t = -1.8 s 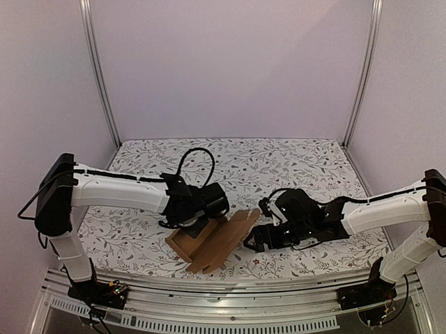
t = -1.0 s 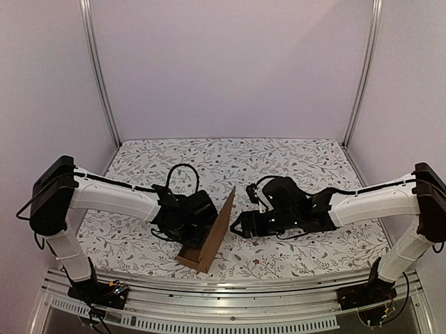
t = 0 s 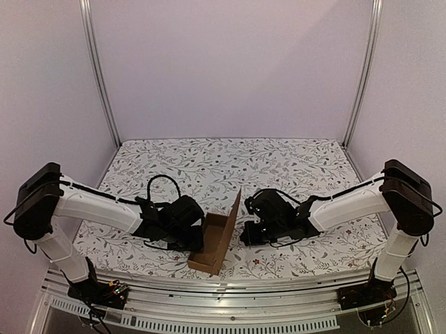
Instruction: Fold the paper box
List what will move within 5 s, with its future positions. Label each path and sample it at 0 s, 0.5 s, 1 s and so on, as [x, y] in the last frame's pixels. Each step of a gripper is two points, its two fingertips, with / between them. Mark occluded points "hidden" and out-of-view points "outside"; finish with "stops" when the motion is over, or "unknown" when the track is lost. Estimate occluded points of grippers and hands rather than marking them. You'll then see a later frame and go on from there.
brown cardboard box: [215, 240] [215, 240] [221, 236] [225, 234] [226, 233] [227, 232] [227, 232] [229, 233] [230, 232] [227, 229] [222, 223]
robot's left gripper: [196, 245]/[203, 244] [197, 243]/[208, 241] [202, 242]/[216, 238] [212, 239]/[224, 234] [199, 232]/[214, 229] [185, 218]/[190, 216] [196, 213]/[196, 213] [206, 218]/[206, 218] [205, 222]/[205, 222] [201, 225]/[201, 225] [194, 229]/[194, 229]
robot's right gripper: [241, 237]/[241, 237] [233, 232]/[233, 232] [230, 222]/[230, 222] [234, 215]/[234, 215] [244, 212]/[245, 212] [267, 228]/[267, 228] [270, 257]/[270, 257] [255, 261]/[255, 261] [252, 260]/[252, 260] [256, 250]/[256, 250] [254, 235]/[254, 235]

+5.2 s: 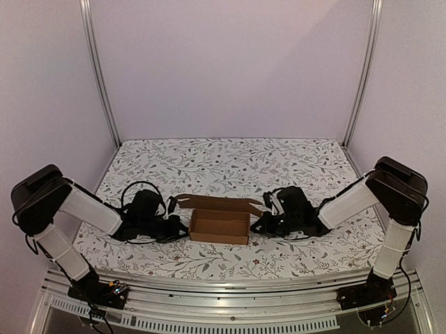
robot's left gripper: [190, 233]/[191, 233] [184, 232]/[185, 232] [165, 218]/[169, 217] [152, 198]/[158, 197] [143, 193]/[158, 193] [142, 194]/[160, 195] [142, 194]/[160, 195] [143, 195]/[161, 196] [146, 200]/[165, 201] [156, 211]/[173, 213] [165, 205]/[181, 211]
robot's right gripper: [253, 228]/[253, 228] [252, 226]/[253, 226] [271, 230]/[279, 229] [279, 211]/[300, 204] [273, 217]/[288, 207] [263, 217]/[272, 202] [257, 216]/[261, 206] [255, 215]/[256, 212] [254, 214]/[254, 214] [257, 215]/[257, 215] [259, 218]/[259, 218]

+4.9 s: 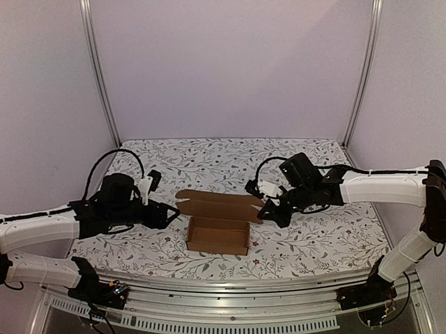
robot's left gripper: [163, 207]/[180, 213] [178, 209]/[188, 216] [180, 205]/[186, 210] [179, 206]/[185, 210] [181, 211]/[184, 213] [184, 215]/[184, 215] [184, 215]/[184, 216] [186, 217]/[186, 218] stops
robot's right gripper: [258, 217]/[258, 217] [260, 221]/[260, 221] [260, 222]/[260, 222] [260, 222]/[260, 222] [259, 222]/[260, 221] [258, 221]/[258, 221] [251, 223]/[251, 222] [249, 220]/[249, 220] [243, 219]/[243, 218] stops

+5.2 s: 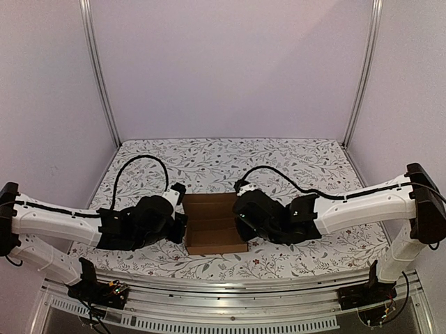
brown cardboard box: [215, 225] [217, 226] [219, 227] [222, 228] [227, 232] [231, 235] [239, 238] [247, 240] [249, 243] [245, 243] [243, 244]
robot's left gripper: [187, 219]/[187, 219] [189, 220]/[189, 220] [191, 224]/[191, 224] [194, 226]/[195, 226] [196, 228]/[196, 228] [199, 232]/[199, 232] [208, 234]/[208, 234] [218, 236]/[219, 236] [218, 241]/[228, 246] [215, 244]/[232, 253] [215, 252]/[233, 266]
robot's right gripper: [241, 218]/[241, 218] [243, 222]/[243, 222] [243, 224]/[244, 224] [237, 229]/[248, 225] [248, 228]/[262, 223] [259, 215]/[272, 209] [250, 198]/[261, 193] [239, 203]/[244, 201] [240, 210]/[242, 209] [244, 219]/[245, 218] [243, 220]/[243, 220]

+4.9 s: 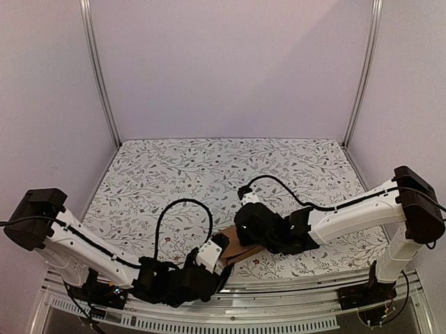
brown cardboard box: [242, 244] [245, 246] [248, 246] [250, 244] [251, 245] [252, 245] [251, 243] [247, 241] stops
robot's left gripper: [215, 251]/[234, 264] [207, 247]/[226, 263] [209, 234]/[223, 242] [207, 237]/[223, 240] [208, 246]/[223, 245] [209, 250]/[223, 247] [210, 250]/[224, 247] [207, 251]/[221, 247] [206, 247]/[219, 239] [216, 247]/[224, 236] [219, 245]/[225, 233]
robot's right gripper: [243, 220]/[243, 220] [245, 228]/[245, 227] [243, 228]/[244, 228] [248, 220]/[260, 213] [261, 216]/[275, 210] [267, 224]/[275, 221] [266, 225]/[271, 224] stops

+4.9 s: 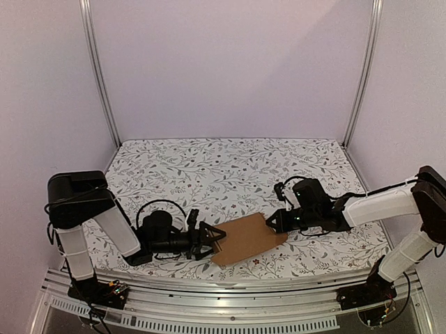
brown cardboard box: [248, 239] [248, 237] [247, 235] [235, 223] [225, 208] [207, 198] [202, 207] [199, 222] [199, 236] [199, 245] [201, 248]
robot's left gripper: [218, 245]/[225, 233] [221, 244]/[225, 234] [221, 243]/[224, 234] [210, 231]/[212, 222] [202, 220]/[201, 209] [178, 201]/[175, 191] [175, 210]/[170, 200] [175, 218]/[168, 210] [176, 228]/[168, 221] [177, 233]/[167, 227] [177, 236]/[168, 230]
robot's right gripper: [269, 223]/[269, 223] [269, 223]/[269, 223] [270, 226]/[278, 225] [275, 209]/[288, 203] [274, 197]/[290, 178] [271, 219]/[278, 176] [261, 224]/[263, 187] [250, 240]/[238, 222] [244, 240]/[230, 227] [241, 244]/[233, 235] [241, 245]/[235, 239]

